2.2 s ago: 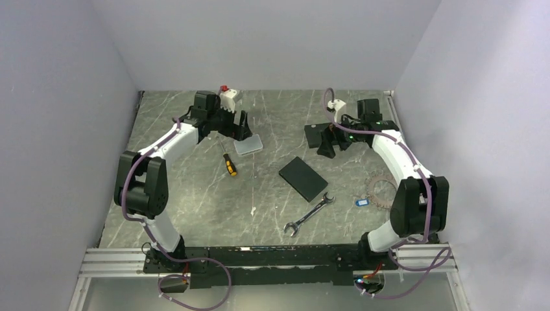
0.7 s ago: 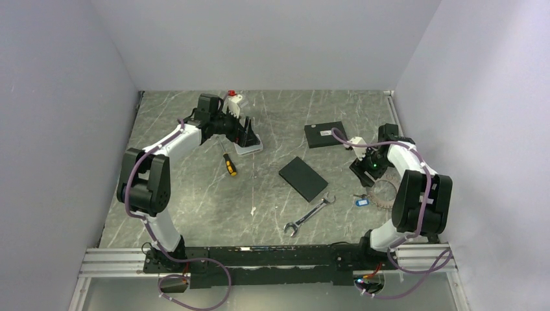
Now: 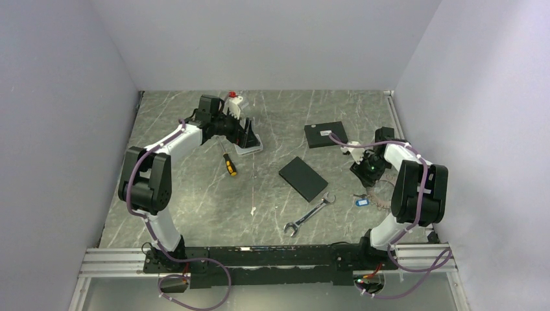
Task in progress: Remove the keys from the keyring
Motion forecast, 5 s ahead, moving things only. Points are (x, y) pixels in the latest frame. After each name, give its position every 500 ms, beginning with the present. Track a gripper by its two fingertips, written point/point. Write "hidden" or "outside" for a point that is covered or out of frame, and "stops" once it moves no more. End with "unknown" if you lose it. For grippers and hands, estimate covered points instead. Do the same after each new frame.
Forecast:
large flat metal keyring disc: (383, 191) (383, 194) (377, 183) (358, 165) (336, 146) (314, 127) (297, 123) (293, 125) (286, 132) (269, 119) (268, 109)
key with blue tag: (362, 201) (360, 202) (359, 193) (342, 179) (320, 163) (299, 148) (284, 149) (276, 147) (269, 143) (250, 134) (247, 125)
robot's left gripper: (247, 135)/(259, 144) (247, 135)/(259, 144) (248, 139)/(260, 146) (248, 140)/(260, 147) (257, 124)/(267, 134) (284, 120)/(295, 134) (287, 124)/(297, 134) (287, 124)/(292, 129) (289, 129)/(289, 129) (261, 111)/(261, 111) (258, 104)/(258, 104)
robot's right gripper: (365, 186)/(371, 179) (368, 183)/(368, 182) (369, 169)/(370, 169) (363, 142)/(364, 142) (340, 119)/(340, 119) (319, 115)/(319, 115) (304, 116)/(304, 116) (298, 118)/(298, 118) (294, 115)/(302, 114) (304, 116)/(316, 116) (289, 123)/(294, 125)

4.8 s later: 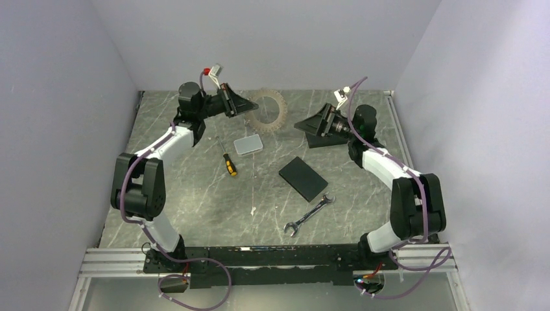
large flat metal keyring disc: (267, 110) (269, 108) (273, 110) (275, 111) (281, 118) (284, 123) (280, 126) (276, 129) stops
key with blue tag: (247, 125) (248, 125) (255, 135) (255, 138) (261, 124) (273, 143) (271, 154) (266, 158) stops
robot's left gripper: (258, 106)/(258, 106) (259, 105)/(259, 105) (263, 107)/(263, 107) (264, 109)/(264, 109) (259, 115)/(260, 114) (255, 120)/(259, 119) (265, 123)/(266, 122) stops
robot's right gripper: (295, 124)/(301, 126) (281, 122)/(282, 126) (274, 122)/(274, 125) (276, 120)/(276, 122) (287, 114)/(287, 115) (288, 115)/(288, 116) (279, 121)/(279, 123) (281, 121)/(280, 124) (281, 129)/(282, 131) (282, 130)/(282, 131) (283, 125)/(283, 126)

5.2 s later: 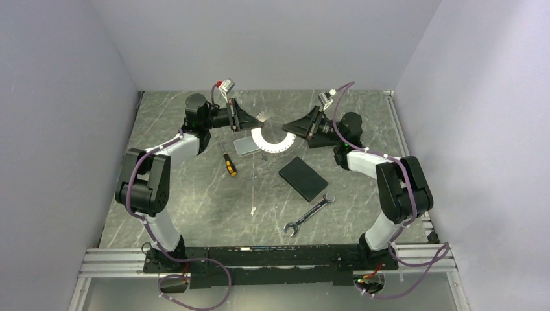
large flat metal keyring disc: (273, 131) (272, 135) (272, 136) (271, 128) (267, 115) (262, 109) (265, 110) (270, 112) (277, 108) stops
key with blue tag: (264, 156) (261, 164) (259, 166) (261, 159) (261, 148) (260, 142) (262, 143) (265, 145) (270, 139) stops
robot's left gripper: (263, 124)/(263, 124) (262, 129)/(262, 129) (262, 130)/(262, 130) (261, 123)/(261, 123) (251, 110)/(251, 110) (249, 104)/(249, 104) (252, 107)/(252, 107) (257, 111)/(257, 111) (249, 114)/(252, 111) (258, 125)/(262, 127) (265, 127)/(269, 135)
robot's right gripper: (283, 125)/(284, 127) (289, 125)/(293, 124) (289, 126)/(296, 118) (292, 139)/(301, 130) (285, 136)/(292, 137) (281, 121)/(281, 125) (278, 116)/(278, 118) (276, 117)/(276, 117) (285, 110)/(285, 110) stops

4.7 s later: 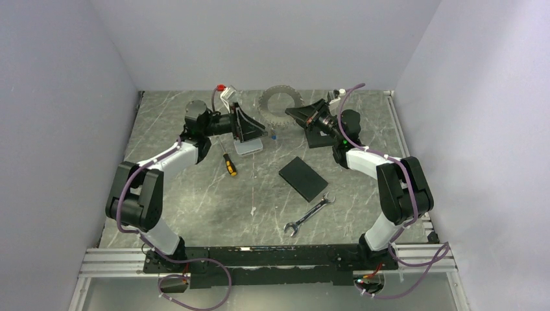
large flat metal keyring disc: (280, 107) (279, 107) (277, 107) (277, 107) (280, 106) (280, 108) (278, 110) (276, 121) (270, 138) (264, 155) (264, 160)
key with blue tag: (274, 136) (273, 136) (272, 137) (272, 139) (272, 138) (268, 136) (266, 144) (265, 152) (265, 154) stops
robot's left gripper: (264, 127)/(267, 132) (269, 129)/(272, 138) (272, 129)/(275, 138) (273, 135)/(274, 137) (272, 136)/(272, 136) (269, 132)/(269, 132) (269, 142)/(269, 142) (268, 147)/(268, 147) (268, 155)/(268, 155) stops
robot's right gripper: (287, 109)/(287, 109) (286, 109)/(286, 109) (284, 110)/(284, 110) (283, 110)/(283, 110) (287, 108)/(287, 109) (288, 110)/(288, 111) (285, 115)/(285, 115) (282, 122)/(282, 122) (280, 135)/(284, 136) (285, 133)/(297, 133) (293, 144)/(299, 141)

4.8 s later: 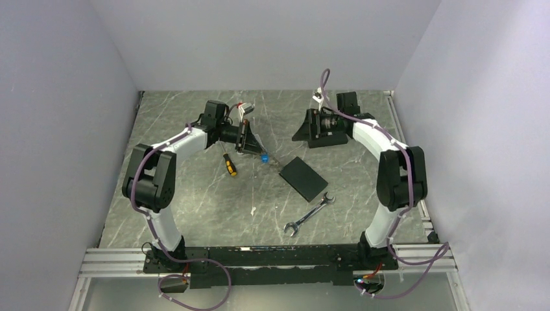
robot's left gripper: (266, 154)/(266, 154) (267, 155)/(267, 155) (267, 155)/(267, 155) (269, 160)/(269, 160) (268, 161)/(268, 161) (261, 158)/(261, 158) (258, 158)/(258, 158) (258, 158)/(258, 158) (265, 160)/(265, 160) (266, 163)/(266, 163) (256, 159)/(256, 159)
robot's right gripper: (292, 139)/(301, 138) (286, 151)/(290, 142) (276, 158)/(281, 144) (269, 161)/(273, 149) (270, 155)/(270, 155) (269, 155)/(270, 155) (272, 155)/(272, 155) (271, 160)/(273, 154) (267, 162)/(268, 153) (266, 158)/(266, 157) (267, 155)/(267, 155)

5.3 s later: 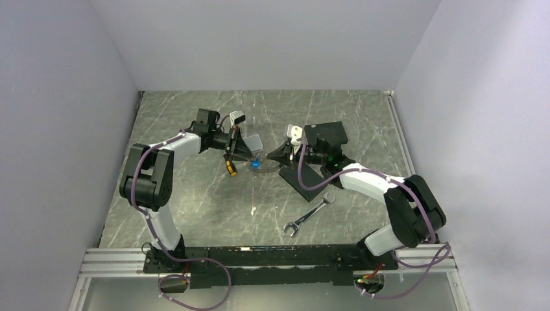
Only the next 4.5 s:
large flat metal keyring disc: (264, 163) (252, 161) (266, 171) (259, 173) (260, 177) (263, 179) (266, 181) (266, 180) stops
key with blue tag: (255, 163) (255, 160) (259, 167) (260, 172) (262, 171) stops
robot's left gripper: (256, 159)/(256, 159) (257, 156)/(257, 156) (262, 162)/(262, 162) (262, 170)/(262, 170) (264, 167)/(264, 167) (266, 171)/(266, 171) stops
robot's right gripper: (268, 156)/(268, 155) (270, 157)/(270, 156) (278, 165)/(280, 157) (278, 163)/(281, 152) (274, 167)/(276, 151) (268, 170)/(268, 156) (267, 171)/(266, 160) (265, 179)/(264, 166) (264, 175)/(264, 163) (263, 168)/(263, 167)

